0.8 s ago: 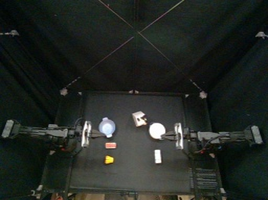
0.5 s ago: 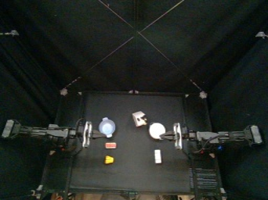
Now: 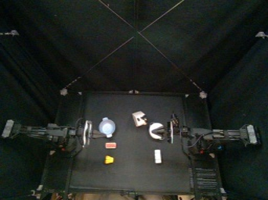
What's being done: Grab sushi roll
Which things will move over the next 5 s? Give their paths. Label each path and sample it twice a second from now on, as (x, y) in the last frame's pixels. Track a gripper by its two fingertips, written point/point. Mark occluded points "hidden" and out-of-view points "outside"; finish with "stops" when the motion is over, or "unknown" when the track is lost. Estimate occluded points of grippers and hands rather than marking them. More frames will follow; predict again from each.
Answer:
robot's left gripper: (104, 135)/(104, 135) (104, 135)/(104, 136) (104, 139)/(104, 139) (104, 141)/(104, 141) (104, 142)/(104, 142) (104, 142)/(104, 142) (104, 142)/(104, 142) (104, 142)/(104, 142) (104, 142)/(104, 142) (104, 139)/(104, 139) (104, 139)/(104, 139)
robot's right gripper: (154, 131)/(154, 131) (154, 140)/(154, 140) (161, 143)/(161, 143) (162, 149)/(162, 149) (155, 156)/(160, 154) (154, 156)/(163, 153) (153, 158)/(162, 155) (153, 158)/(161, 155) (154, 158)/(160, 156) (152, 158)/(159, 156) (150, 157)/(157, 155)

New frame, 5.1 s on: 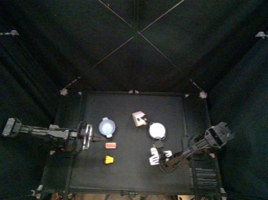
white sushi roll: (155, 154) (155, 153) (149, 150) (143, 147) (138, 144) (135, 142) stops
robot's right gripper: (151, 157)/(157, 154) (150, 155)/(157, 152) (144, 152)/(150, 150) (134, 148)/(141, 146) (132, 146)/(139, 146) (132, 146)/(139, 145) (131, 146)/(138, 144) (129, 146)/(138, 145) (131, 146)/(140, 145) (132, 147)/(140, 146) (131, 148)/(140, 147)

